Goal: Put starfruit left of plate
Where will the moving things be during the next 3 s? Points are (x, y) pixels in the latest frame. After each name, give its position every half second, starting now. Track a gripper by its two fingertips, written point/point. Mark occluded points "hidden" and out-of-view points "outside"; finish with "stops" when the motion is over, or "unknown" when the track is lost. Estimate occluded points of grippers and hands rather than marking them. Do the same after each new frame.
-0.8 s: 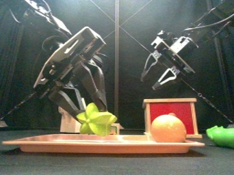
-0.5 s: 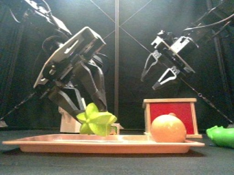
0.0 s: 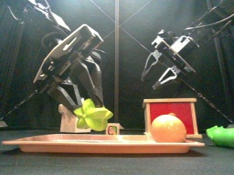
green starfruit: (93, 115) (74, 106) (49, 103) (20, 108) (4, 115) (0, 124) (0, 128)
left gripper: (80, 118)/(101, 109) (61, 107)/(82, 100) (37, 102)/(57, 97) (10, 105)/(27, 102) (0, 111)/(9, 109) (0, 116)/(5, 113) (0, 109)/(9, 106)

